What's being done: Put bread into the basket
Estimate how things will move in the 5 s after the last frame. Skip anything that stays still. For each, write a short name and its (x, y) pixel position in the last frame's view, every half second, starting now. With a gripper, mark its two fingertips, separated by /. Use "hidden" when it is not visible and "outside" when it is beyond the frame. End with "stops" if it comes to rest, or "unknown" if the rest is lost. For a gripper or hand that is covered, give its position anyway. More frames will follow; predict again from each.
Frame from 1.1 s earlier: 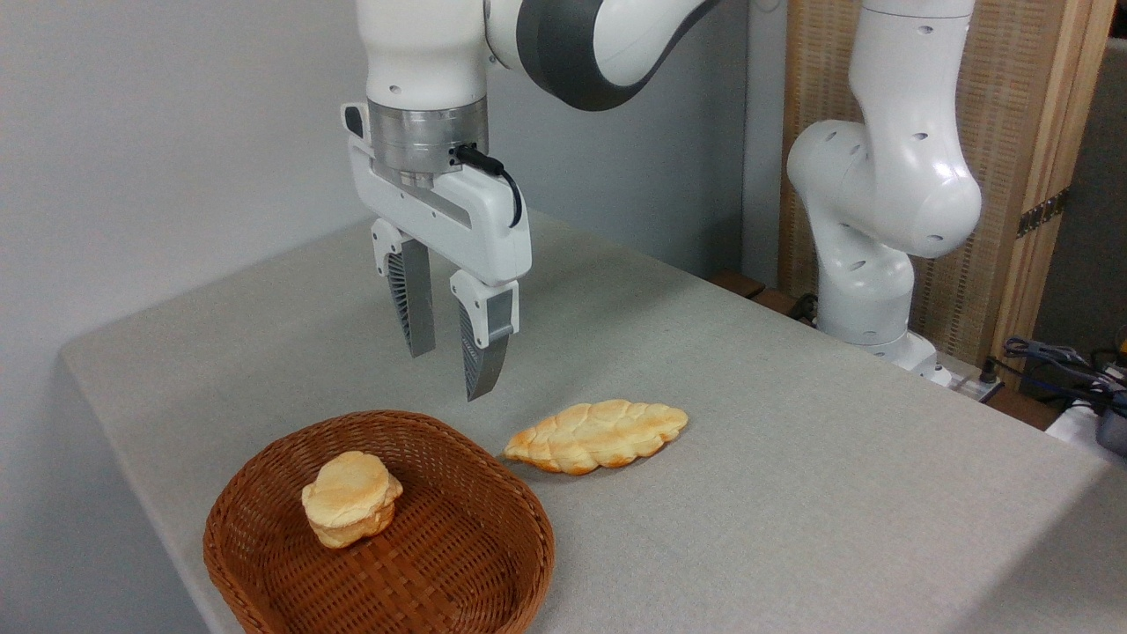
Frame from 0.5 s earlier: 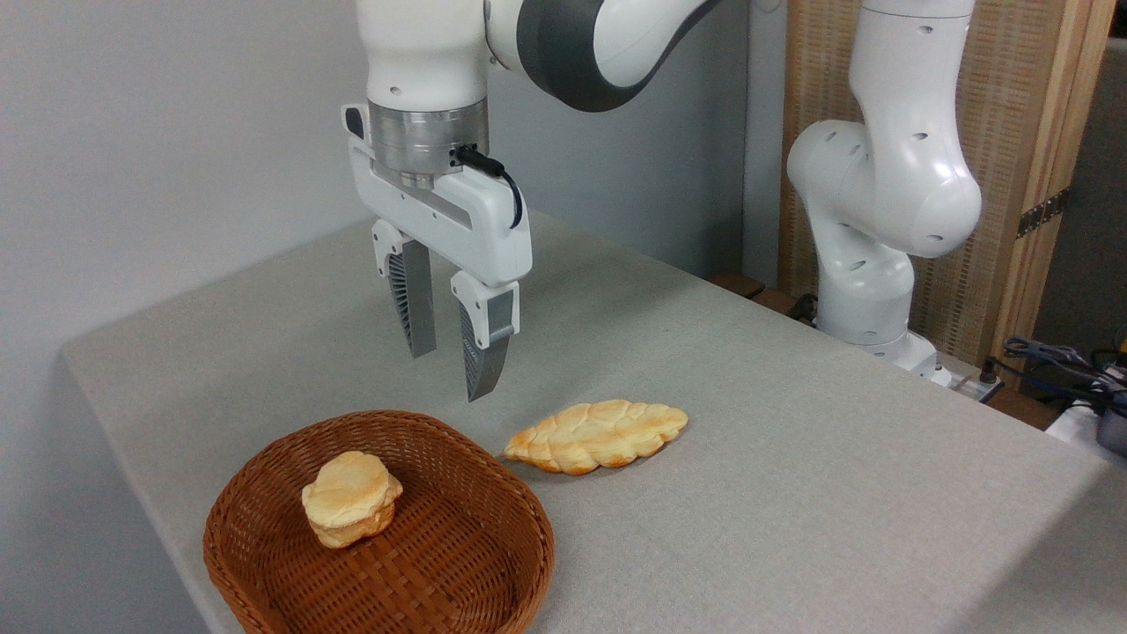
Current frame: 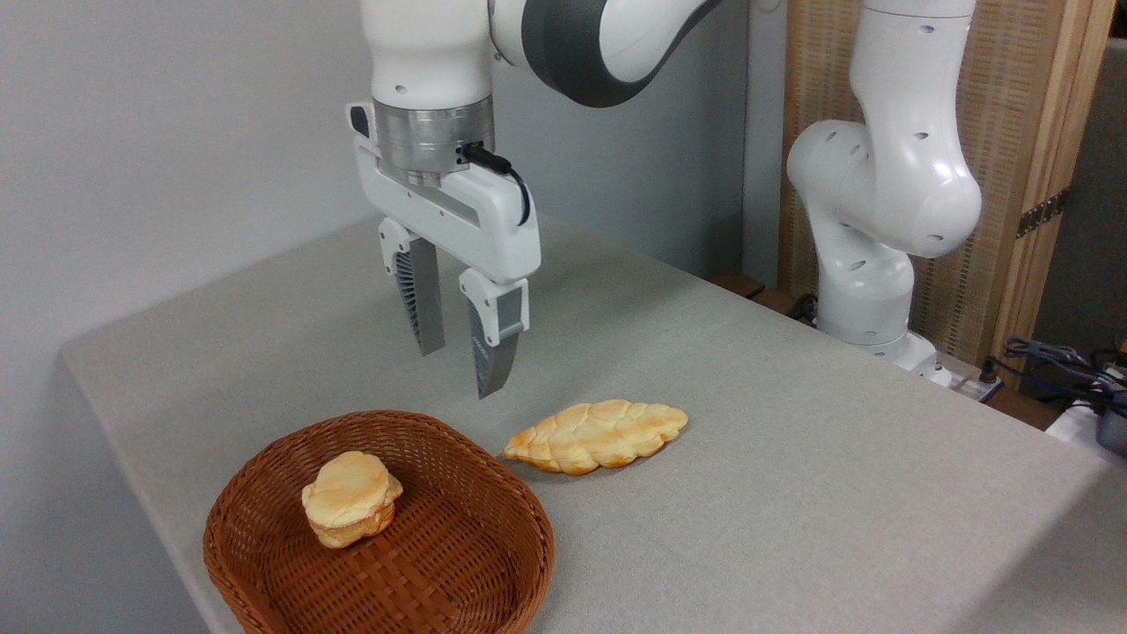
long braided bread: (595, 437) (595, 437) (595, 437) (595, 437) (595, 437) (595, 439) (583, 431) (522, 404) (439, 414) (409, 438) (408, 448)
robot gripper: (431, 352)/(488, 394) (501, 364)/(548, 413) (554, 385)/(593, 436) (578, 414)/(609, 459) (577, 419)/(609, 463) (576, 421)/(604, 461) (567, 413)/(589, 445) (511, 384)/(533, 416) (433, 393)/(453, 426) (398, 417)/(423, 456) (396, 420)/(425, 466)

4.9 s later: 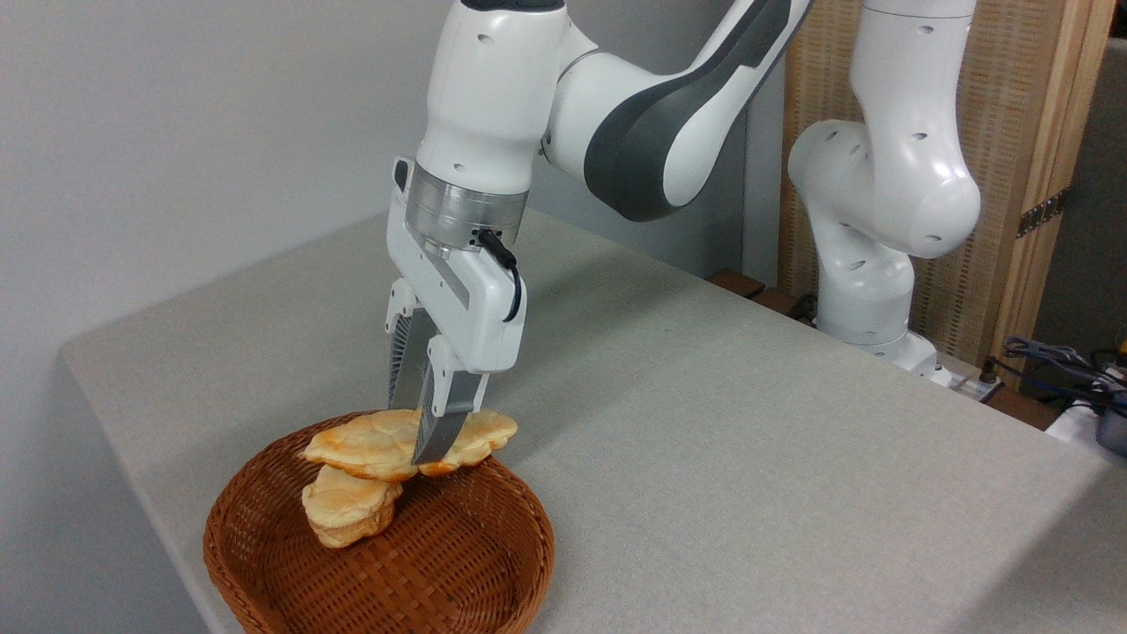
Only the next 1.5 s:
long braided bread: (409, 444) (407, 467) stops
robot gripper: (396, 421)/(424, 463) (393, 417)/(430, 477) (423, 383)/(468, 440) (453, 349)/(507, 403)

